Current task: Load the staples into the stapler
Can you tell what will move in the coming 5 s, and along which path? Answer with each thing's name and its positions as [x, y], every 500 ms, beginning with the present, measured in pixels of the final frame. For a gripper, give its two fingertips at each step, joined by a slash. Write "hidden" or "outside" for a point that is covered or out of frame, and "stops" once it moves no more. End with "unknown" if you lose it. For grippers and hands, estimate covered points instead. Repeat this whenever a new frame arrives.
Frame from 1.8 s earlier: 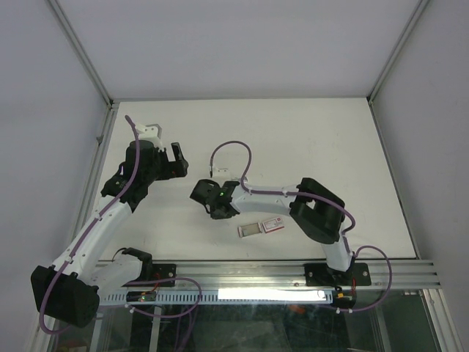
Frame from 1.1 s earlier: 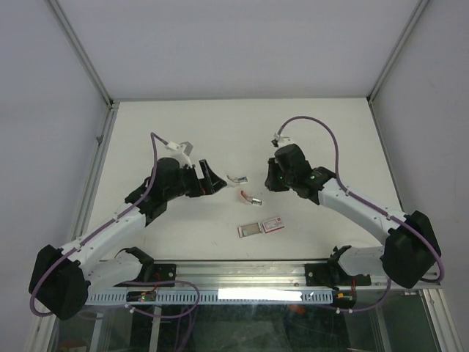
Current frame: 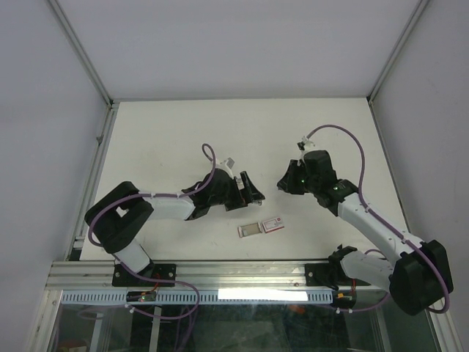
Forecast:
robot's left gripper: [247, 203]/[264, 197] [251, 198]/[269, 193] [229, 173]/[248, 170] [184, 147]/[205, 144] [180, 150]/[201, 148] [178, 149]/[200, 147] [177, 149]/[199, 147] [177, 150]/[199, 147] [177, 150]/[199, 148] [188, 167]/[207, 163] [211, 191]/[229, 186]
robot's right gripper: [279, 184]/[281, 184] [280, 186]/[282, 186] [265, 194]/[267, 194] [256, 195]/[258, 194] [256, 194]/[258, 193] [257, 195]/[258, 194] [257, 195]/[258, 194] [256, 195]/[258, 194] [254, 196]/[261, 193] [255, 186]/[263, 184] [249, 220]/[256, 219]

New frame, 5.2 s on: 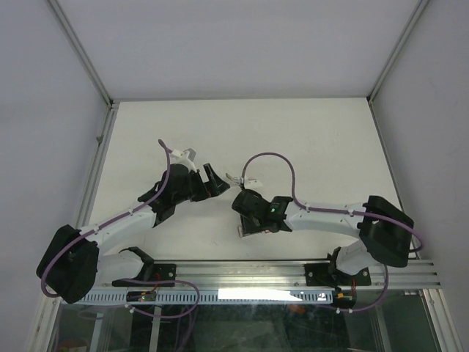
white mini stapler: [236, 180] [236, 180] [236, 180] [236, 180] [236, 180] [236, 180] [236, 180] [229, 186] [225, 194] [230, 200] [235, 202]
robot's left gripper: [210, 190]/[228, 185] [209, 190]/[227, 185] [209, 190]/[227, 185] [209, 190]/[227, 184] [211, 186]/[228, 181] [219, 175]/[231, 172] [223, 172]/[230, 171] [220, 176]/[224, 176] [214, 182]/[218, 183] [225, 188]/[228, 189] [231, 188]/[237, 191]
robot's right gripper: [244, 227]/[251, 225] [242, 229]/[248, 228] [242, 230]/[247, 229] [244, 231]/[246, 230] [246, 211]/[248, 210] [272, 196]/[273, 196] [276, 192]/[278, 192] [276, 193]/[278, 193] [271, 192]/[273, 192] [267, 198]/[269, 197] [265, 200]/[266, 200]

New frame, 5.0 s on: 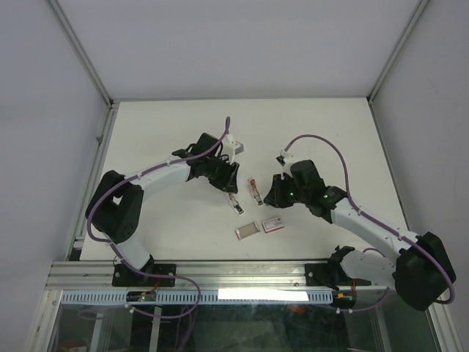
robot's left gripper: [231, 188]/[237, 192] [216, 169]/[233, 177] [185, 148]/[208, 151] [184, 147]/[207, 150] [184, 147]/[207, 150] [184, 147]/[207, 150] [183, 146]/[206, 148] [182, 146]/[206, 148] [182, 146]/[206, 148] [199, 157]/[220, 160] [223, 181]/[241, 182]
robot's right gripper: [265, 200]/[266, 200] [248, 207]/[250, 206] [238, 206]/[239, 205] [236, 205]/[238, 204] [236, 205]/[237, 204] [234, 206]/[239, 203] [237, 203]/[241, 201] [238, 203]/[242, 201] [239, 205]/[242, 204] [241, 193]/[250, 189] [251, 217]/[259, 214]

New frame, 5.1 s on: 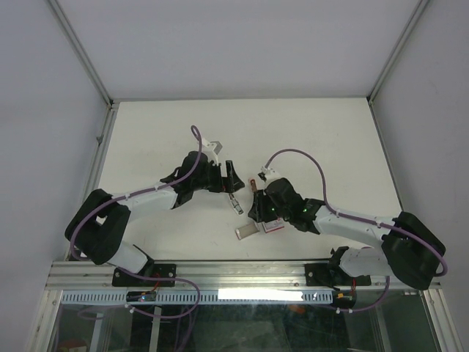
white mini stapler: [235, 202] [236, 204] [238, 207] [240, 210] [240, 211] [241, 213] [238, 212] [235, 211] stops
robot's left gripper: [226, 183]/[244, 184] [231, 186]/[249, 188] [231, 193]/[249, 195] [231, 196]/[250, 198] [226, 198]/[248, 201] [225, 198]/[247, 201] [228, 206]/[251, 209] [226, 195]/[249, 196] [211, 187]/[231, 183] [207, 190]/[226, 185] [210, 198]/[226, 192]
robot's right gripper: [249, 214]/[255, 212] [243, 215]/[247, 214] [242, 215]/[245, 214] [244, 217]/[246, 216] [242, 216]/[244, 215] [242, 215]/[244, 215] [242, 214]/[243, 214] [246, 213]/[252, 211] [236, 212]/[247, 203] [233, 219]/[241, 209] [233, 216]/[236, 211]

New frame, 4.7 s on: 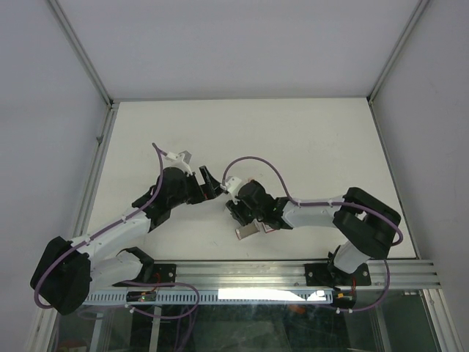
white mini stapler: [234, 211] [234, 209] [234, 205] [234, 202] [233, 202] [232, 202] [232, 199] [229, 200] stops
robot's left gripper: [207, 192]/[225, 187] [215, 200]/[230, 194] [221, 198]/[231, 191] [228, 202]/[233, 197] [230, 199]/[235, 194] [232, 198]/[234, 195] [232, 193]/[234, 191] [233, 195]/[233, 195] stops
robot's right gripper: [234, 216]/[238, 211] [232, 212]/[235, 208] [234, 208]/[238, 203] [234, 204]/[238, 200] [232, 205]/[235, 201] [231, 208]/[237, 200] [232, 199]/[244, 190] [230, 208]/[237, 203] [227, 210]/[230, 208] stops

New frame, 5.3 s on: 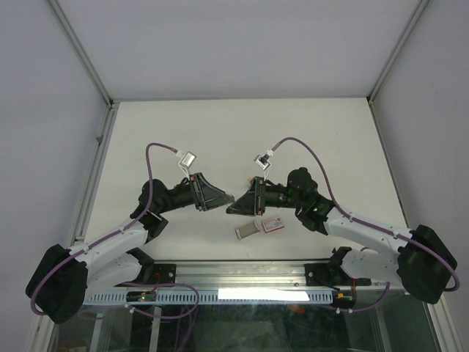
pink mini stapler: [255, 191] [255, 191] [255, 191] [255, 191] [255, 191] [255, 191] [255, 192] [255, 194] [245, 193] [222, 188] [223, 190]
white mini stapler: [230, 201] hidden hidden hidden [300, 195] stops
robot's left gripper: [233, 196]/[234, 198] [200, 162]/[216, 161] [182, 151]/[203, 151] [178, 152]/[201, 153] [195, 158]/[215, 160] [240, 180]/[256, 188] [250, 177]/[261, 184] [254, 181]/[257, 183] [237, 179]/[240, 181] [213, 174]/[217, 176] [214, 180]/[218, 181]
robot's right gripper: [227, 209]/[228, 208] [269, 185]/[274, 185] [295, 191]/[301, 191] [293, 191]/[308, 193] [292, 182]/[309, 185] [280, 183]/[295, 183] [277, 184]/[292, 182] [276, 185]/[290, 183] stops

